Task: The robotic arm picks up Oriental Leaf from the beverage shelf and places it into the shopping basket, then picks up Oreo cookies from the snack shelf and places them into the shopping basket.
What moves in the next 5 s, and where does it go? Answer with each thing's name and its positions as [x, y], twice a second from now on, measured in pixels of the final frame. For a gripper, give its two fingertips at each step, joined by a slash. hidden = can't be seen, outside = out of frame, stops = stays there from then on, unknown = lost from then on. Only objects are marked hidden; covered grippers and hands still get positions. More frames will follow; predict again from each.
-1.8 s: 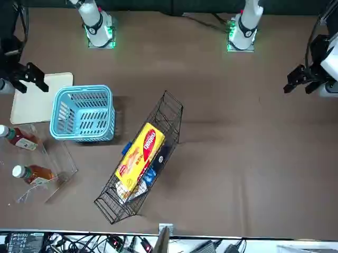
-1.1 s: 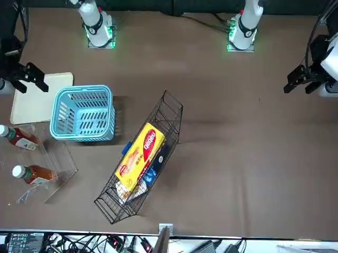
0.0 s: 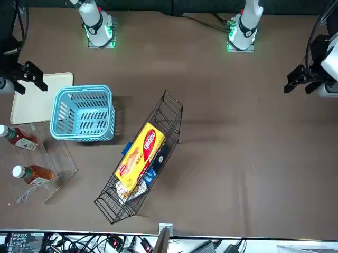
left gripper: [46, 90]/[24, 93] [34, 95]/[12, 101] outside outside outside [7, 126]/[0, 134] [9, 127]/[0, 136] [16, 130]/[1, 141] [20, 130]/[2, 142] stops

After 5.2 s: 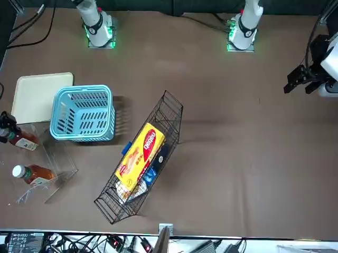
tea bottle with white cap: [20, 139] [20, 139] [15, 134] [24, 121] [33, 109] [44, 100] [58, 103] [70, 111] [79, 116] stops
left gripper: [18, 131]/[6, 142] [17, 132]/[7, 141] [12, 126]/[1, 135] [20, 114]/[10, 121] [29, 102]/[19, 108] [41, 95]/[31, 99] [57, 98]/[47, 102] [71, 107]/[62, 111] [81, 112]/[72, 116] [79, 112]/[68, 116] [74, 111]/[59, 115]

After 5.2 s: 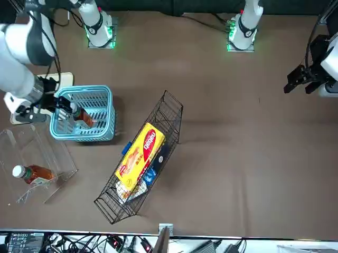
left gripper: [72, 111]/[56, 114] [58, 96]/[39, 97] [62, 92]/[42, 95] [74, 85]/[58, 96] [82, 93]/[69, 110] [90, 101]/[80, 123] [101, 110]/[91, 131] [112, 115]/[102, 135] [121, 120]/[110, 140] [125, 127]/[114, 147] [128, 131]/[117, 151]

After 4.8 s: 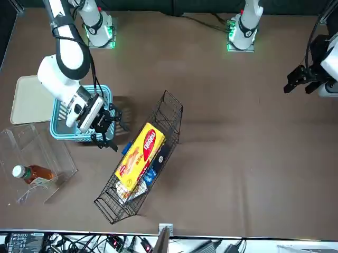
left gripper: [128, 130]/[117, 150] [130, 132]/[119, 152] [132, 133]/[121, 153] [134, 135]/[123, 155] [134, 138]/[123, 157] [135, 141]/[123, 159] [134, 142]/[123, 159] [133, 143]/[122, 160] stops

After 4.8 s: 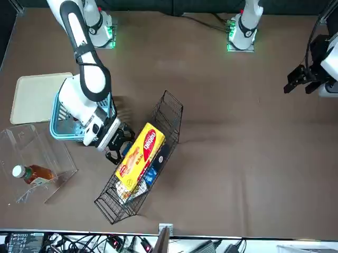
blue Oreo cookie box: [139, 164] [138, 165] [137, 166] [127, 155] [116, 144] [106, 134] [96, 129] [87, 125] [73, 107] [71, 91] [81, 87]
left gripper: [133, 144]/[122, 159] [132, 144]/[121, 160] [130, 144]/[119, 160] [120, 133]/[109, 149] [111, 122]/[99, 137] [101, 112]/[89, 128] [91, 109]/[78, 124] [81, 105]/[68, 121] [67, 91]/[54, 104] [71, 83]/[58, 90] [83, 83]/[71, 86]

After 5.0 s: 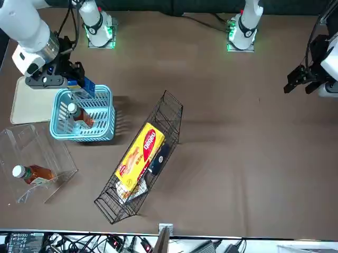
blue Oreo cookie box: [81, 87] [87, 101] [92, 110] [96, 113] [97, 111] [98, 109] stops
left gripper: [83, 83]/[71, 86] [88, 98]/[77, 101] [95, 107]/[83, 110] [100, 111]/[88, 114] [103, 113]/[89, 116] [105, 114]/[88, 117] [102, 114]/[83, 118] [95, 110]/[74, 114] [79, 103]/[58, 104] [64, 98]/[43, 98] [55, 95]/[33, 94]

